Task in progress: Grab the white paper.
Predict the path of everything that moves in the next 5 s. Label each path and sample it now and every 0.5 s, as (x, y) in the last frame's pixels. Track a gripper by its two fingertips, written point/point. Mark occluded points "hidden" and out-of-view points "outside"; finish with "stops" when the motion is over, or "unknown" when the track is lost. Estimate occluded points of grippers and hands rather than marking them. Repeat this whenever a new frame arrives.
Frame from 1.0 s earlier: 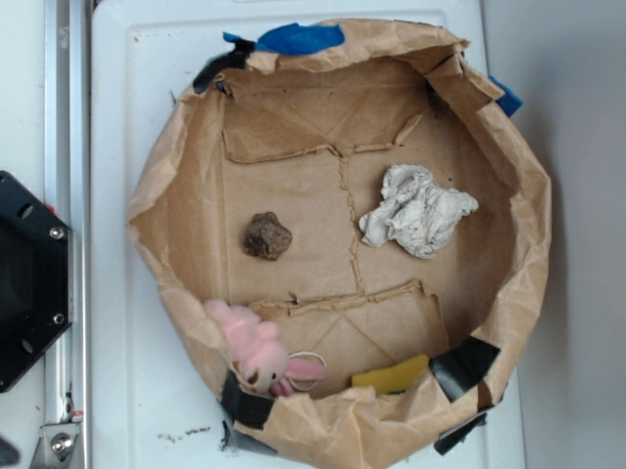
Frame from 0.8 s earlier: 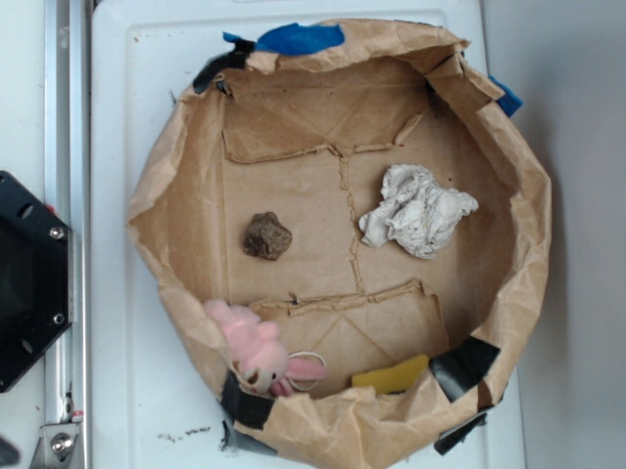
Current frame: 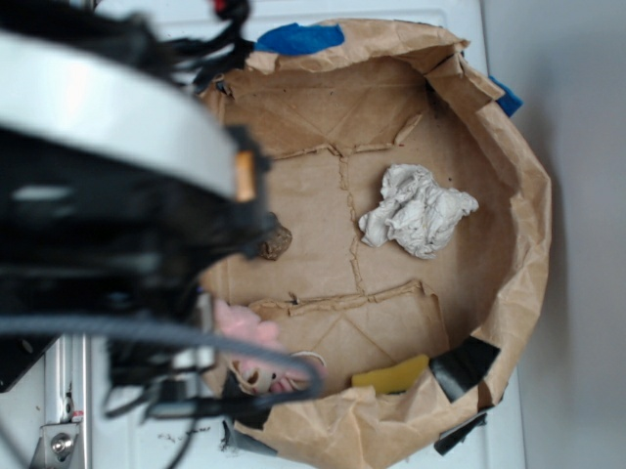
black robot gripper: (161, 137)/(156, 274) (322, 114)/(311, 221) (356, 107)/(347, 205) (369, 106)/(366, 204) (369, 126)/(362, 218) (369, 148)/(357, 233) (382, 152)/(375, 238) (395, 157)/(392, 242) (409, 162)/(409, 246) (412, 165)/(413, 245) (415, 168)/(417, 244)

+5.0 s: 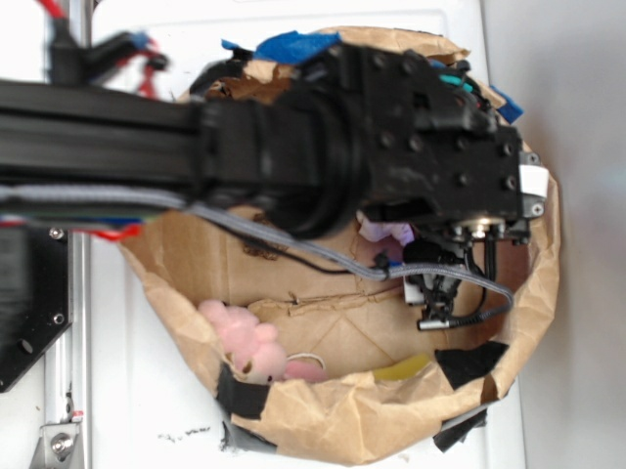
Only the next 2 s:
crumpled white paper: (418, 210) (424, 208) (423, 207) (407, 214) (392, 220)
black robot gripper: (415, 168)/(417, 244) (428, 171)/(433, 241) (434, 191)/(438, 221) (424, 196)/(428, 229) (413, 201)/(417, 237)

